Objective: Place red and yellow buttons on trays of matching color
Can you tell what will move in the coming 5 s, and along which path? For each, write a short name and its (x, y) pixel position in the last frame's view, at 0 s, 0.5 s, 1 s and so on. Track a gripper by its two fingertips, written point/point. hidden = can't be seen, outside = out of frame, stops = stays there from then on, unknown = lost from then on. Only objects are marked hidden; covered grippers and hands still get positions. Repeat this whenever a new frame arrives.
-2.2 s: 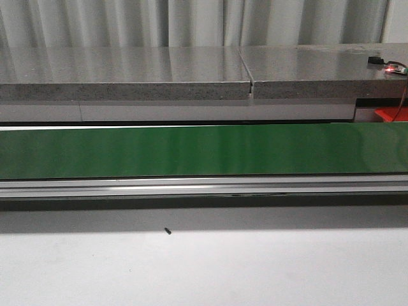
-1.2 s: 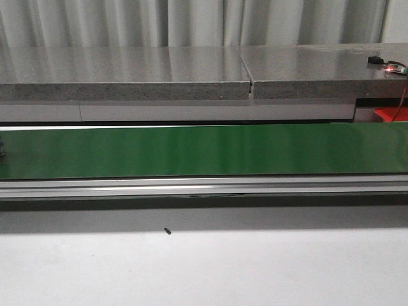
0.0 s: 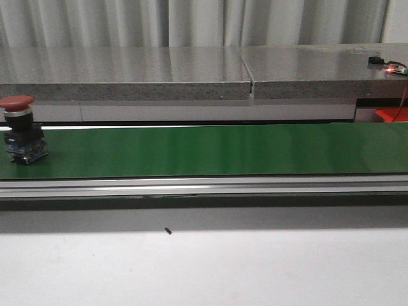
red push button: (23, 129) (42, 129) (62, 129) (80, 128) (100, 128) (119, 128) (138, 128) (157, 127) (175, 126) (192, 126) (210, 126)
robot's right gripper: outside outside outside outside outside outside outside outside outside outside (310, 45)/(350, 47)

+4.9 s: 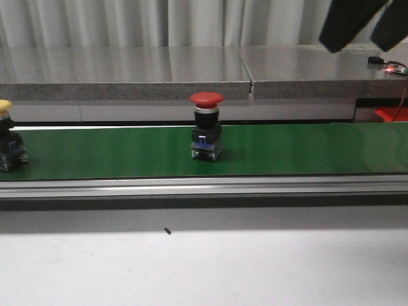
red push button: (207, 126) (224, 126) (242, 125) (258, 98) (388, 36) hidden hidden hidden hidden hidden hidden
yellow push button: (4, 136) (20, 135) (37, 135) (61, 134) (82, 134) (101, 133) (121, 133) (143, 132) (167, 132) (191, 132) (215, 132)
robot's right gripper: (334, 37)/(375, 40) (254, 82)/(285, 77) (232, 108)/(255, 102) (246, 77)/(264, 74) (378, 16)/(398, 15) outside outside outside outside outside outside

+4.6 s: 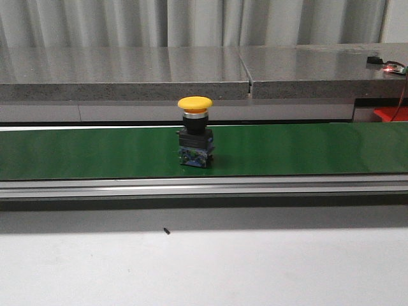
yellow push button: (196, 132) (220, 132) (243, 131) (262, 131) (284, 130) hidden hidden hidden hidden hidden hidden
robot's right gripper: outside outside outside (372, 67)/(399, 65) (304, 100)/(326, 96) (287, 107)/(304, 105) (342, 54)/(361, 53) outside outside stops

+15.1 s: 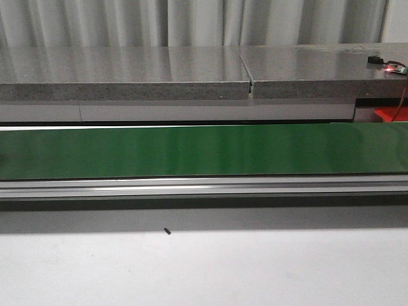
red push button: hidden (0, 135) (13, 132) (34, 131) (55, 130) (75, 130) (96, 129) (117, 129) (136, 129) (156, 129) (177, 129)

